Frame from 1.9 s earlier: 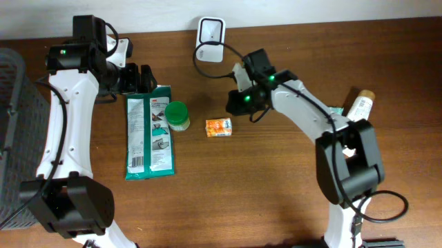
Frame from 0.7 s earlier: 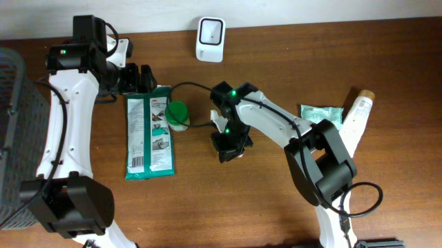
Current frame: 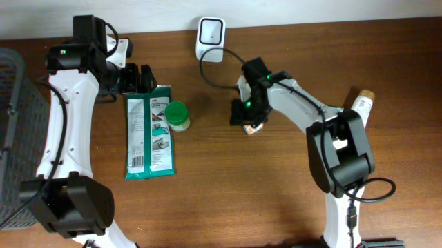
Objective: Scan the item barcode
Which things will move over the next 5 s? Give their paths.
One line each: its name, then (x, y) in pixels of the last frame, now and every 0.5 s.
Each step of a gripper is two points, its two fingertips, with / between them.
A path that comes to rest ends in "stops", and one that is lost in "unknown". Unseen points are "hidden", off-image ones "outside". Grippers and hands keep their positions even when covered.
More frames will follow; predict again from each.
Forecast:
small orange packet: (251, 123) (249, 121) (249, 121) (240, 115) (224, 105) (224, 103) (227, 111) (238, 59) hidden hidden hidden
robot's right gripper: (231, 121)/(237, 122) (261, 102)/(272, 102) (257, 122)/(266, 122) (255, 127)/(255, 127) (232, 112)/(232, 112) (232, 111)/(232, 111) (234, 115)/(234, 115) (244, 62)/(245, 62) (215, 23)/(215, 22) (214, 31)/(214, 30) (229, 34)/(229, 34)

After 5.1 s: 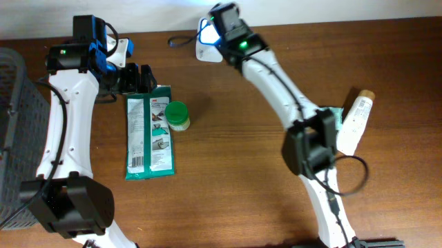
small orange packet: hidden (285, 82) (310, 106) (326, 109) stops
jar with green lid: (178, 116) (178, 116) (178, 116) (178, 116) (178, 116) (178, 116) (178, 116) (178, 116) (178, 116) (178, 116) (203, 112)
robot's left gripper: (120, 88)/(153, 85) (120, 88)/(153, 85) (120, 88)/(153, 85) (119, 88)/(153, 85) (119, 85)/(152, 82) (64, 87)/(101, 81) (59, 82)/(96, 77) stops
robot's right gripper: (236, 34)/(236, 34) (288, 87)/(288, 87) (319, 112)/(328, 114) (285, 107)/(304, 113) (231, 110)/(249, 109) (211, 109)/(228, 105) (174, 116)/(197, 100) (166, 113)/(189, 94) (162, 117)/(185, 97) (165, 122)/(187, 103) (175, 122)/(189, 110)

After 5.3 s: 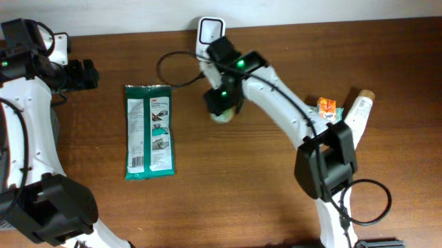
jar with green lid: (222, 109) (227, 115) (231, 122) stops
robot's right gripper: (210, 110)/(226, 100) (219, 132)/(238, 112) (203, 107)/(233, 103) (214, 115)/(244, 115) (221, 121)/(241, 121) (222, 120)/(236, 111) (221, 127)/(226, 109) (225, 135)/(225, 107) (207, 125)/(233, 109) (214, 121)/(239, 120) (220, 123)/(235, 115)

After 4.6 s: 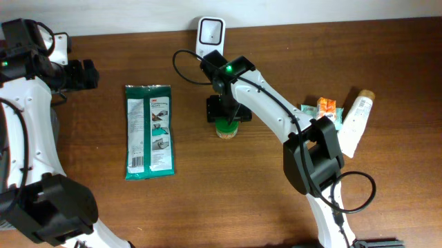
jar with green lid: (227, 124) (229, 122) (227, 124) (227, 125) (227, 125) (227, 125) (229, 126) (218, 113) (213, 94) (215, 86) (219, 81)
robot's right gripper: (215, 121)/(238, 120) (221, 125)/(234, 113) (224, 130)/(227, 111) (211, 131)/(232, 111) (215, 114)/(244, 108) (214, 119)/(240, 114) (218, 122)/(237, 119) (207, 108)/(220, 112) (217, 78)/(224, 91) (215, 75)/(220, 84) (235, 58)/(237, 69)

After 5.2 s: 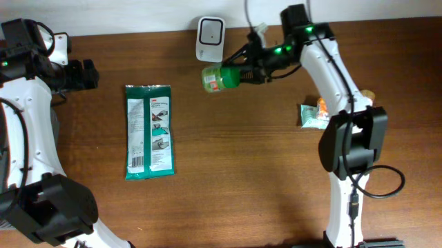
jar with green lid: (220, 79) hidden hidden hidden (240, 103) (270, 101) (270, 132) (277, 137) (281, 139) (289, 141) (294, 143)
robot's right gripper: (225, 68)/(231, 76) (211, 27)/(227, 22) (207, 22)/(219, 12) (216, 41)/(229, 33) (228, 96)/(240, 90) (263, 93)/(275, 91) (295, 97)/(310, 97) (269, 97)/(273, 97) (249, 135)/(250, 135) (278, 133)/(278, 133) (262, 117)/(269, 116)

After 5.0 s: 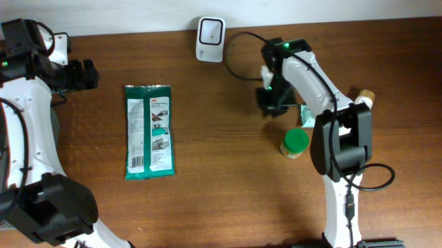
green and white 3M pouch: (149, 132) (149, 132) (149, 132) (156, 133) (172, 135) (188, 136) (195, 137) stops
robot's left gripper: (59, 82)/(96, 77) (59, 82)/(96, 77) (59, 82)/(96, 77) (59, 82)/(96, 77) (59, 82)/(96, 77) (59, 82)/(96, 77) (84, 81)/(115, 72) (129, 93)/(129, 93) (175, 119)/(175, 119) (181, 123)/(181, 123) (176, 123)/(176, 123)
robot's right gripper: (262, 117)/(269, 116) (171, 119)/(196, 111) (156, 125)/(175, 122) (154, 131)/(155, 131) (185, 130)/(185, 130) (205, 133)/(209, 131) (235, 105)/(250, 103) (228, 123)/(242, 123) (222, 124)/(236, 124) (220, 128)/(232, 128) (219, 138)/(229, 139)

